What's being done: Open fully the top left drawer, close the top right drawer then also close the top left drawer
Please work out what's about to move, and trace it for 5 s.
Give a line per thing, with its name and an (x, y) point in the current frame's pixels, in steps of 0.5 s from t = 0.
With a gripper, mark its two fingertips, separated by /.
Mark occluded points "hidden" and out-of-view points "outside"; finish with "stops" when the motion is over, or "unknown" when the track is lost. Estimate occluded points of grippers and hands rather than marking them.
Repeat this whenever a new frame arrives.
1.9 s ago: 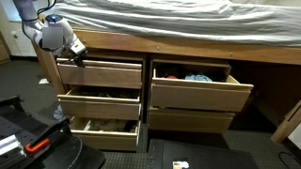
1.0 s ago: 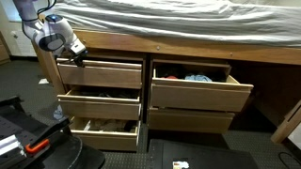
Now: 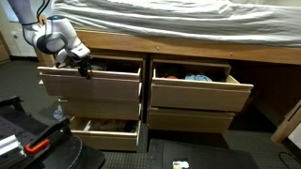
gripper: (90, 78)/(91, 69) (88, 81)/(90, 74) (89, 72)/(91, 70) (88, 53)/(89, 55) (95, 52)/(98, 55) (121, 34)/(128, 38) (123, 27)/(132, 31) (153, 35)/(159, 36) (170, 43)/(173, 41) (165, 60)/(165, 58) (168, 76)/(165, 76)

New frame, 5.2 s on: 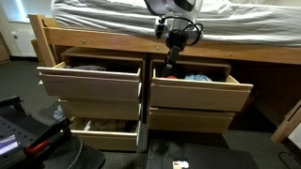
wooden drawer with red and blue clothes: (198, 91) (198, 91) (198, 91) (198, 91) (198, 91) (198, 91) (197, 90) (195, 86) (191, 79) (189, 76) (189, 76)
gripper: (167, 76)/(164, 75) (159, 112)/(161, 107) (172, 101)/(176, 93) (175, 90)/(181, 82) (169, 94)/(173, 86) (166, 98)/(171, 91) (164, 103)/(168, 95) (153, 101)/(156, 92) (150, 86)/(150, 76) (169, 88)/(166, 79) (169, 83)/(167, 75)

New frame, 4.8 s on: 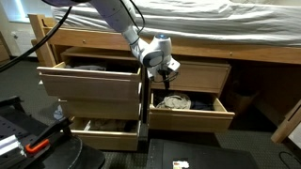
gripper: (167, 89)/(164, 80) (168, 65)/(166, 59) (167, 63)/(165, 57) (166, 67)/(162, 60) (156, 75)/(152, 68) (141, 86)/(137, 79) (140, 89)/(134, 83) (125, 97)/(118, 92) (131, 93)/(125, 86) (133, 94)/(129, 85) (129, 94)/(124, 85)

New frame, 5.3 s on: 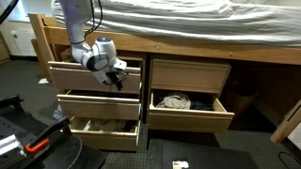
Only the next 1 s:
wooden drawer with grey clothes: (97, 77) (101, 73) (103, 72)
gripper: (120, 90)/(114, 83) (114, 87)/(107, 81) (118, 76)/(112, 68)

